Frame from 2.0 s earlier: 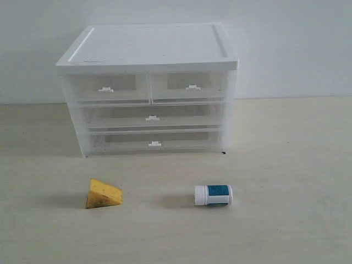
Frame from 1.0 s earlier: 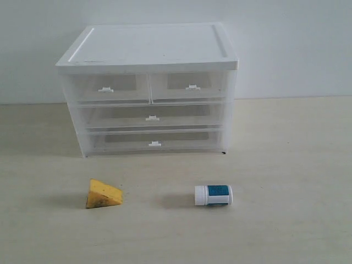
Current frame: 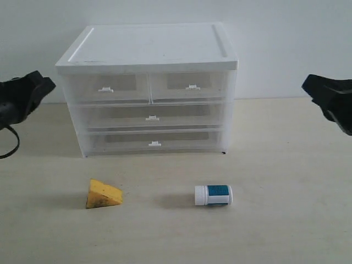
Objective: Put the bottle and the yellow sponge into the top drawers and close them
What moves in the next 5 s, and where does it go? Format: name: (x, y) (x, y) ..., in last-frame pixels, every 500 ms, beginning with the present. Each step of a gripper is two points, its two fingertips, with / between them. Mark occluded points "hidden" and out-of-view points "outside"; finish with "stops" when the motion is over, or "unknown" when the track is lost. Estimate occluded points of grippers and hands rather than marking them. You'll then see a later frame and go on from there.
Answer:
small clear plastic drawer: (190, 87) (190, 87) (190, 87) (190, 87) (188, 90) (183, 96) (182, 97) (182, 97) (183, 97) (182, 96) (180, 98)
small clear plastic drawer: (108, 89) (108, 89) (108, 89) (108, 89) (107, 89) (102, 90) stops
robot's left gripper: (51, 84)/(52, 83) (89, 95)/(90, 94) (91, 92)/(92, 91) (91, 92)/(92, 91) (91, 92)/(92, 91) (91, 92)/(92, 92) (99, 99)/(100, 98) stops
robot's right gripper: (309, 79)/(309, 79) (251, 79)/(263, 88) (196, 87)/(206, 104) (188, 80)/(197, 98) (189, 94)/(190, 94) (181, 110)/(181, 111) (176, 134)/(176, 134) (177, 120)/(191, 133) (171, 98)/(188, 117) (166, 99)/(175, 111) (167, 112)/(170, 114)

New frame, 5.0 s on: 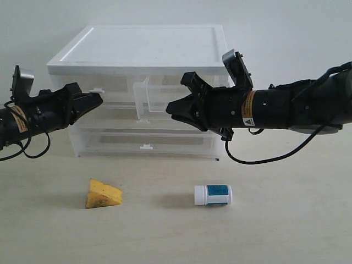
robot's right gripper: (167, 112)/(169, 115) (167, 126)/(170, 129) (155, 181)/(169, 187) (184, 217)/(202, 210) (192, 198)/(206, 177) (214, 213)/(217, 183) (212, 212)/(213, 184) (213, 211)/(213, 191) (159, 235)/(159, 210) (152, 150)/(154, 122) (170, 65)/(176, 41)

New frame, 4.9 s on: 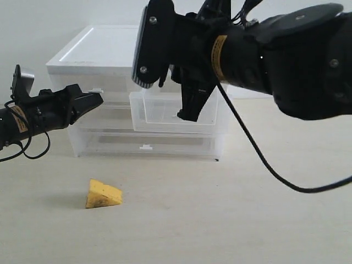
white bottle with teal label: hidden hidden hidden hidden (179, 108) (179, 108) (179, 95) (183, 87) (186, 82) stops
small clear plastic drawer: (180, 105) (180, 105) (181, 106) (181, 107) (181, 107) (181, 107) (179, 99) (187, 92) (191, 87) stops
small clear plastic drawer: (99, 90) (99, 90) (99, 90) (99, 90) (99, 90) (99, 90) (99, 90) (105, 90) (109, 89) stops
white plastic drawer cabinet: (143, 91) (143, 91) (143, 91) (143, 91) (143, 91) (143, 91) (143, 91) (148, 90) (151, 89) stops
robot's right gripper: (169, 63)/(175, 38) (172, 80)/(176, 57) (174, 92)/(178, 70) (178, 96)/(183, 68) (196, 80)/(199, 78) (179, 135)/(180, 135) (182, 103)/(182, 103) (174, 93)/(175, 93) (197, 83)/(197, 83) (169, 105)/(169, 105) (185, 101)/(185, 101)

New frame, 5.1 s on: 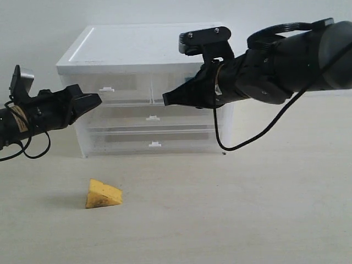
robot's left gripper: (99, 99)/(99, 98) (99, 104)/(100, 103) (100, 105)/(101, 105) (101, 105)/(102, 104) (97, 88)/(98, 88) (94, 97)/(106, 82) (114, 101)/(128, 87) (115, 102)/(126, 89) (108, 93)/(115, 81) (108, 93)/(110, 90) (104, 94)/(105, 93)
robot's right gripper: (191, 97)/(191, 97) (199, 124)/(199, 124) (134, 167)/(134, 167) (208, 91)/(208, 91) (211, 81)/(211, 81) (209, 81)/(209, 81) (202, 84)/(202, 84) stops

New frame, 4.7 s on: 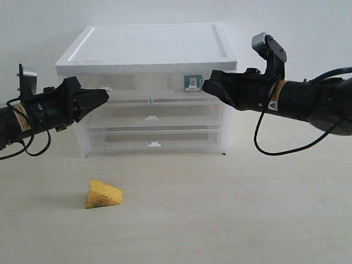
robot's left gripper: (108, 95)/(108, 94) (103, 92)/(105, 88) (103, 97)/(108, 86) (112, 95)/(115, 84) (109, 93)/(110, 91) (111, 95)/(113, 79) (100, 102)/(103, 84) (101, 91)/(101, 83) (107, 97)/(109, 81) (107, 92)/(107, 90) (106, 98)/(106, 96)

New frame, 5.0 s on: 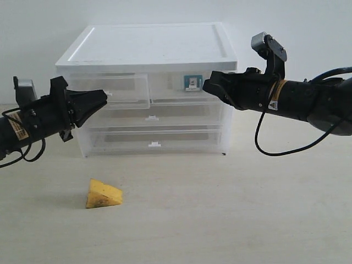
yellow sponge wedge: (103, 195) (103, 195) (103, 195) (103, 195) (103, 195) (103, 195) (107, 169) (112, 136) (92, 78) (85, 66) (95, 75)
small clear plastic drawer: (106, 92) (103, 96) (99, 101) stops
robot's left gripper: (106, 98)/(106, 96) (101, 112)/(102, 110) (106, 135)/(112, 118) (102, 175)/(114, 186) (98, 173)/(106, 201) (94, 175)/(105, 201) (98, 180)/(104, 196) (114, 157)/(115, 180) (68, 44)/(82, 67) (78, 61)/(86, 82) (88, 65)/(96, 85)

